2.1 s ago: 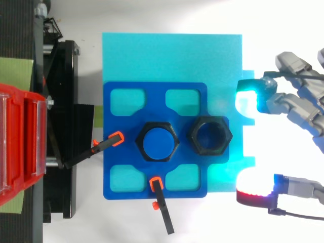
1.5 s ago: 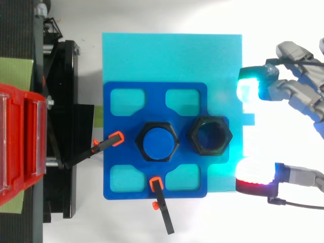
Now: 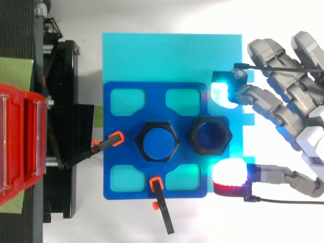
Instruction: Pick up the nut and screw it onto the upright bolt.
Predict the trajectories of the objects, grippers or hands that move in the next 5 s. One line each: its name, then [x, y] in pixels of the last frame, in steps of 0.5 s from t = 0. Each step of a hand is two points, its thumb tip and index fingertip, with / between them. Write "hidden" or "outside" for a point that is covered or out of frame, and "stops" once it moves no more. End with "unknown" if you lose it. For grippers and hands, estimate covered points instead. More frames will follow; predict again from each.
black hexagonal nut: [211, 136] [211, 136] [212, 137] [213, 138] [211, 144] [208, 145] [200, 134] [178, 119] [163, 124] [152, 135] [153, 143]
five-fingered robot hand: [222, 169]/[220, 96] [220, 168]/[219, 101] [217, 167]/[217, 106] [216, 167]/[218, 110] [214, 174]/[217, 114] [215, 178]/[214, 113] [211, 168]/[206, 99] [193, 156]/[180, 82] [178, 159]/[163, 86] [167, 167]/[151, 100] [169, 175]/[152, 110]

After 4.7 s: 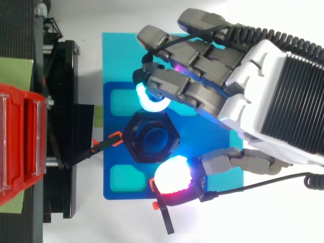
black hexagonal nut: [151, 137] [154, 147] [155, 150] [156, 148] [158, 146] [159, 143] [157, 146] [156, 147] [157, 142] stops
five-fingered robot hand: [167, 169]/[150, 103] [171, 179]/[153, 114] [172, 181]/[154, 117] [173, 178]/[156, 115] [174, 175]/[158, 113] [176, 173]/[160, 111] [175, 175]/[162, 113] [175, 173]/[156, 108] [175, 165]/[141, 93] [171, 179]/[120, 103] [165, 227]/[117, 141]

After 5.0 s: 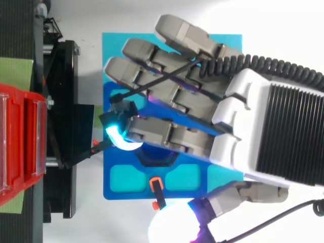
five-fingered robot hand: [165, 227]/[117, 141] [165, 236]/[115, 150] [168, 239]/[116, 154] [171, 231]/[120, 150] [173, 214]/[126, 137] [176, 186]/[139, 118] [180, 157]/[153, 99] [173, 182]/[108, 102] [172, 208]/[108, 128] [167, 218]/[107, 142] [158, 209]/[109, 142]

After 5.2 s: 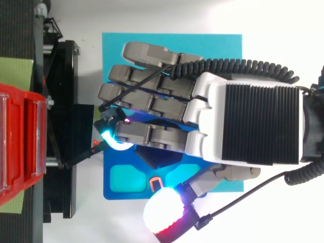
five-fingered robot hand: [157, 208]/[111, 142] [158, 188]/[124, 130] [165, 151]/[145, 101] [161, 174]/[114, 112] [158, 212]/[97, 143] [164, 232]/[107, 165] [171, 216]/[121, 157] [173, 194]/[130, 139] [176, 172]/[139, 121] [178, 171]/[131, 115] [180, 184]/[113, 115]

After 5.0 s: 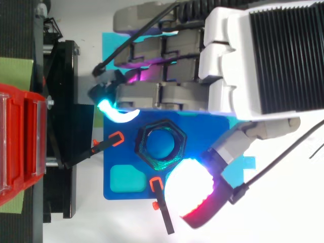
five-fingered robot hand: [180, 184]/[113, 115] [174, 229]/[102, 158] [175, 228]/[108, 161] [179, 201]/[123, 140] [182, 160]/[160, 114] [184, 141]/[157, 93] [175, 183]/[128, 125] [167, 221]/[105, 155] [170, 214]/[115, 150] [173, 189]/[126, 130] [179, 161]/[138, 106]

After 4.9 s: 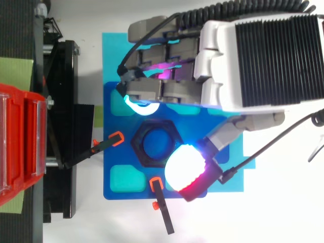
five-fingered robot hand: [179, 164]/[141, 108] [181, 151]/[128, 95] [172, 189]/[103, 126] [173, 200]/[103, 139] [178, 187]/[116, 130] [180, 174]/[129, 119] [179, 169]/[139, 114] [180, 160]/[143, 112] [195, 140]/[162, 90] [183, 171]/[133, 114] [167, 207]/[104, 147]

